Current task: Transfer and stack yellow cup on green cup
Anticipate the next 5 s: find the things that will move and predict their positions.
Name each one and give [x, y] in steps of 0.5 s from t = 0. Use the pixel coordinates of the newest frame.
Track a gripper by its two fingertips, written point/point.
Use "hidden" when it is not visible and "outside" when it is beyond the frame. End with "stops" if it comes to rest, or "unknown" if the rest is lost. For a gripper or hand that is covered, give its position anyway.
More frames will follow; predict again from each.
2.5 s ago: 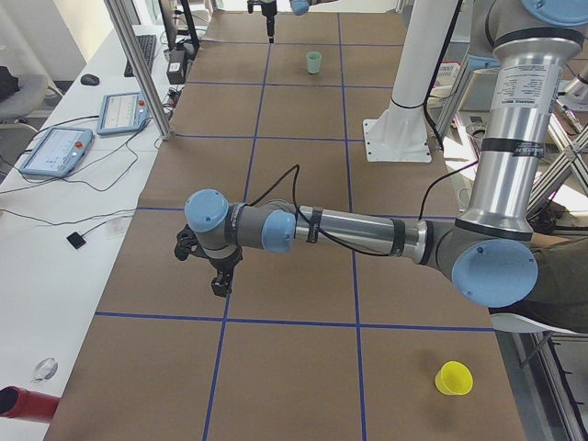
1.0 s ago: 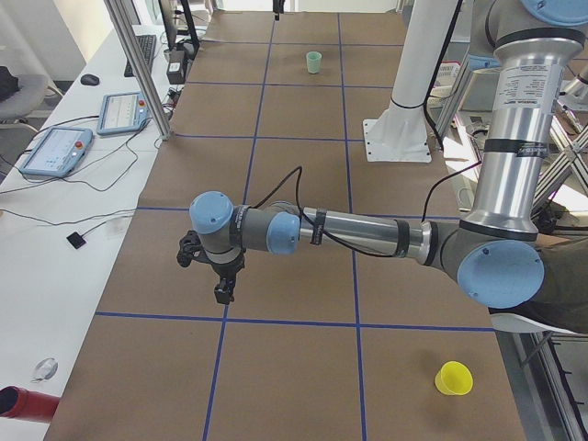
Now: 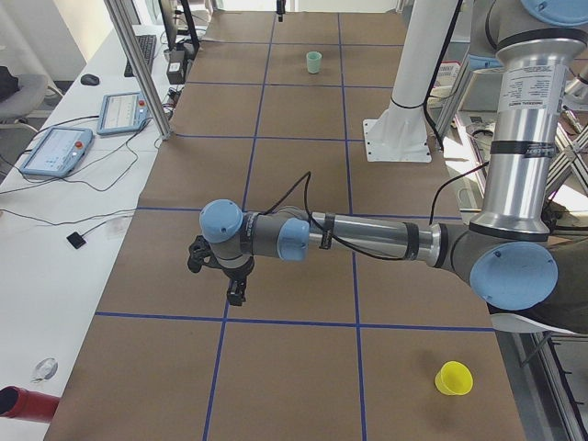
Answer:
robot's left gripper: [241, 299]/[249, 269] [253, 281]/[251, 251] [266, 274]/[256, 252] [293, 290]/[271, 278] [344, 298]/[315, 301] [390, 317]/[361, 332] [414, 333]/[389, 351] [431, 355]/[407, 375] [445, 357]/[423, 378] [453, 360]/[431, 384] [458, 368]/[438, 392]
robot's right gripper: [279, 22]/[282, 15] [280, 23]/[283, 16] [282, 28]/[284, 21] [284, 34]/[285, 28] [286, 42]/[286, 36] [288, 47]/[287, 41] stops

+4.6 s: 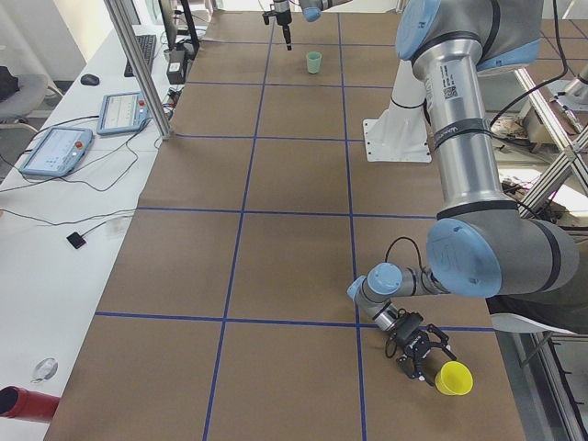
yellow cup: [454, 379] [455, 378] [456, 377] [466, 387] [478, 399] [480, 390] [480, 378] [456, 365] [437, 352] [405, 336] [361, 318]
robot's left gripper: [454, 361]/[434, 385] [460, 368]/[440, 393] [464, 367]/[445, 391] [470, 379]/[456, 397] [487, 397]/[471, 418] [494, 383]/[475, 402] [489, 374]/[469, 392] [468, 365]/[445, 378] [448, 353]/[426, 364] [419, 337]/[398, 345] [366, 317]/[345, 323]

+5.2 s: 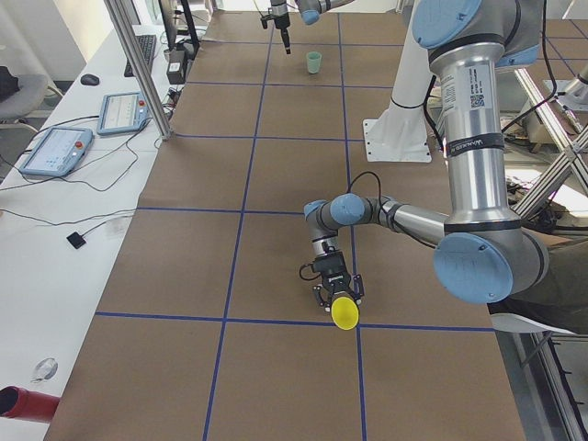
yellow cup: [345, 311] [302, 288] [272, 243] [250, 186] [246, 149] [255, 130] [266, 116] [278, 101] [281, 100] stops
robot's left gripper: [357, 315]/[335, 320] [313, 297]/[293, 296] [272, 259]/[257, 253] [249, 200]/[244, 191] [244, 160]/[247, 149] [251, 135]/[259, 125] [262, 118]/[274, 111] [275, 110]/[288, 105] [277, 109]/[290, 104] stops
robot's right gripper: [288, 54]/[286, 48] [287, 55]/[285, 49] [286, 55]/[284, 49] [278, 57]/[275, 51] [265, 59]/[263, 54] [261, 69]/[261, 64] [263, 77]/[264, 72] [269, 82]/[269, 78] [279, 90]/[279, 86] [284, 95]/[284, 90] [285, 96]/[285, 93]

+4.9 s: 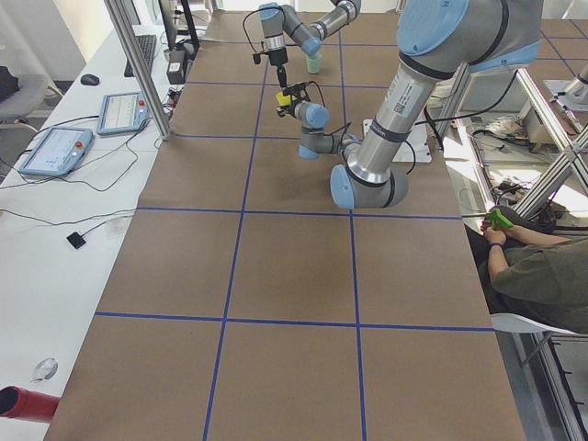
yellow cup: [285, 99] [285, 99] [285, 99] [286, 98] [284, 93] [294, 72] [304, 50] [313, 45] stops
robot's right gripper: [285, 96]/[285, 93] [285, 97]/[285, 94] [285, 97]/[285, 95] [285, 96]/[285, 96] [284, 91]/[284, 90] [284, 68]/[284, 68] [304, 44]/[304, 44] [313, 38]/[314, 37] stops

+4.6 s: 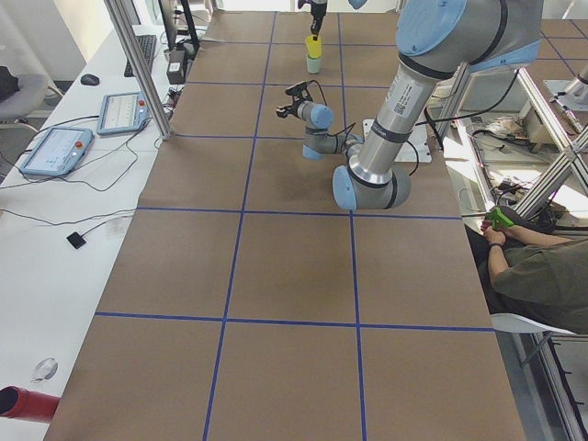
yellow cup: [313, 47] [313, 47] [313, 50] [313, 55] stops
robot's left gripper: [279, 108]/[296, 100] [279, 108]/[296, 100] [278, 108]/[295, 100] [271, 115]/[287, 107] [235, 140]/[250, 130] [204, 165]/[215, 151] [188, 197]/[194, 181] [177, 228]/[186, 208] [178, 264]/[189, 237] [174, 309]/[191, 280] [206, 302]/[216, 272]
robot's right gripper: [314, 40]/[314, 40] [313, 41]/[313, 41] [312, 42]/[314, 40] [304, 44]/[309, 36] [281, 47]/[287, 40] [266, 49]/[271, 41] [261, 39]/[264, 31] [261, 33]/[264, 26] [263, 24]/[265, 18] [270, 17]/[273, 11] [278, 21]/[280, 14]

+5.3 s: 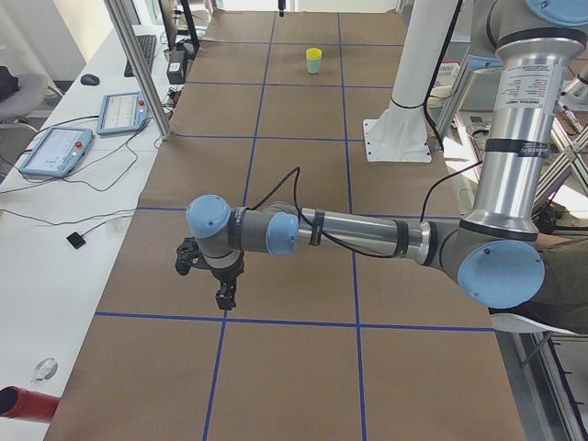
robot's left gripper: [232, 304]/[240, 273] [241, 295]/[249, 264] [250, 283]/[259, 253] [250, 275]/[261, 246] [250, 274]/[261, 245] [250, 278]/[261, 249] [251, 292]/[264, 264] [256, 297]/[270, 268] [256, 295]/[270, 267] [258, 296]/[271, 268] [262, 298]/[272, 269]
robot's right gripper: [280, 17]/[282, 10] [284, 17]/[286, 9] [284, 17]/[286, 9] [285, 16]/[287, 8] [287, 17]/[288, 10] [289, 21]/[290, 14] [292, 23]/[293, 14] [296, 21]/[295, 11] [297, 19]/[296, 10] [298, 17]/[297, 9] [300, 15]/[299, 6]

